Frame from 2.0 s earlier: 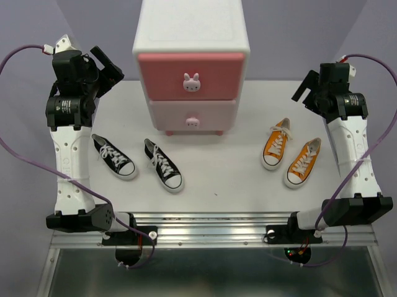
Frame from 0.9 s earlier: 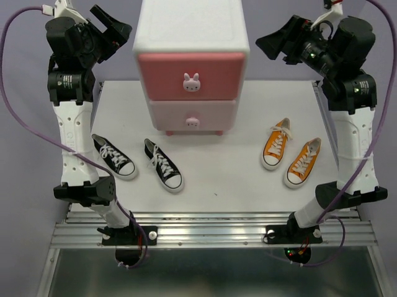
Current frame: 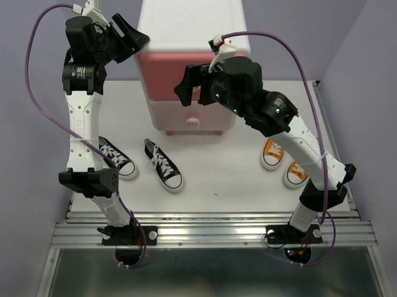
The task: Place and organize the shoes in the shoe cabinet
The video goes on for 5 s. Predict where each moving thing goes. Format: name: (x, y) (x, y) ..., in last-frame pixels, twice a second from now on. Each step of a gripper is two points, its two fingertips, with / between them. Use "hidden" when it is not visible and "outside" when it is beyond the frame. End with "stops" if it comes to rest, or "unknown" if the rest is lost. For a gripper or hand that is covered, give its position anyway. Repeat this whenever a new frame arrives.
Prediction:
dark pink drawer with bunny knob: (191, 76) (191, 76) (191, 76) (191, 76) (191, 76) (191, 76) (193, 78) (191, 94) (189, 108) (190, 112) (189, 113)
robot's right gripper: (175, 88)/(200, 83) (176, 87)/(204, 86) (176, 79)/(204, 81) (177, 79)/(204, 81) (178, 78)/(204, 81) (184, 79)/(201, 80) (185, 85)/(202, 86) (180, 114)/(197, 114) (177, 146)/(195, 143) (178, 156)/(195, 153) (170, 168)/(198, 162)

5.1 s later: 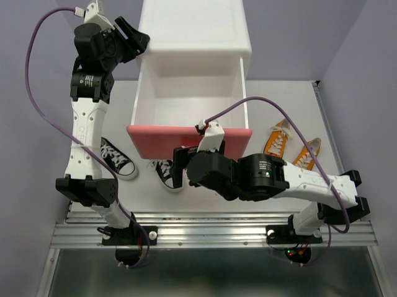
orange sneaker: (276, 145) (276, 145) (276, 145) (276, 145) (276, 145) (276, 145) (276, 145) (276, 145) (279, 132) (288, 100) (292, 26)
robot's right gripper: (170, 170)/(198, 163) (191, 169)/(214, 159) (181, 102)/(209, 102) (206, 45)/(231, 55) (261, 31)/(286, 46) (282, 79)/(303, 92) (273, 126)/(294, 133) (271, 137)/(289, 144) (278, 141)/(278, 141) (290, 109)/(291, 109) (300, 21)/(301, 22)

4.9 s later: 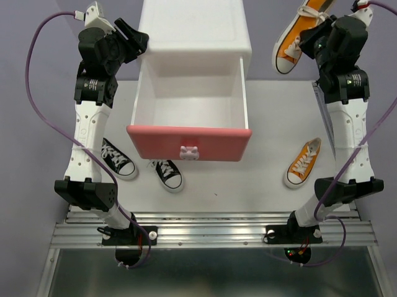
orange sneaker: (300, 31) (259, 5) (187, 37) (163, 77) (167, 91) (170, 102) (176, 102) (172, 103) (173, 105) (173, 106) (173, 108)
robot's right gripper: (303, 32)/(303, 32) outside (192, 36)/(192, 36) (168, 77)/(168, 77) (168, 93)/(169, 93) (173, 108)/(173, 108) (176, 102)/(176, 102) (178, 103)/(178, 103) (176, 105)/(177, 105) (176, 108)/(178, 108) (174, 109)/(178, 110)

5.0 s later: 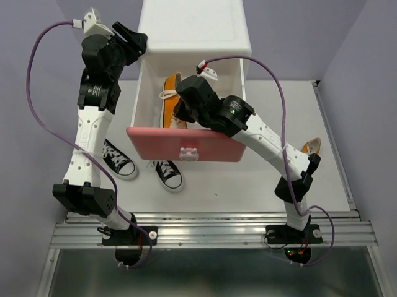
orange sneaker: (303, 163) (303, 163) (303, 163) (303, 163) (303, 163) (303, 163) (303, 163) (303, 163) (303, 163) (304, 163) (316, 116)
robot's right gripper: (174, 109)/(178, 110) (169, 106)/(182, 110) (158, 75)/(182, 83) (227, 14)/(253, 27) (328, 41)/(345, 61) (313, 127)/(330, 142) (298, 151)/(316, 164) (294, 158)/(311, 171) (299, 155)/(310, 163) (305, 160)/(305, 160) (318, 118)/(319, 119)

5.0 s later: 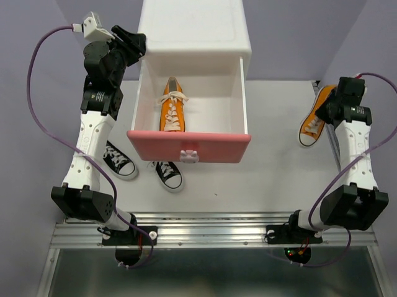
orange sneaker: (316, 116) (324, 29) (264, 6) (208, 34) (195, 67) (196, 88) (196, 99) (196, 102) (201, 101) (205, 101) (206, 103)
robot's right gripper: (319, 114)/(320, 115) (326, 31)/(327, 32) outside (207, 29)/(207, 30) (196, 69)/(196, 69) (198, 89)/(199, 90) (200, 102)/(200, 102) (198, 106)/(199, 106) (197, 103)/(199, 103) (204, 100)/(205, 101) (206, 105)/(207, 105)

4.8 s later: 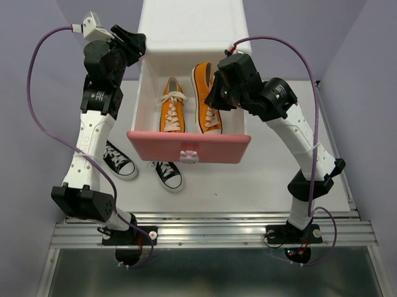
orange sneaker: (207, 101) (206, 106) (206, 108) (204, 109) stops
robot's right gripper: (207, 101)/(208, 101) (205, 107)/(207, 107) (204, 108)/(206, 108) (202, 107)/(208, 108) (194, 105)/(205, 107) (201, 105)/(202, 105) (188, 99)/(202, 102) (183, 71)/(207, 76) (175, 91)/(188, 78) (156, 166)/(161, 141) (161, 189)/(167, 162)

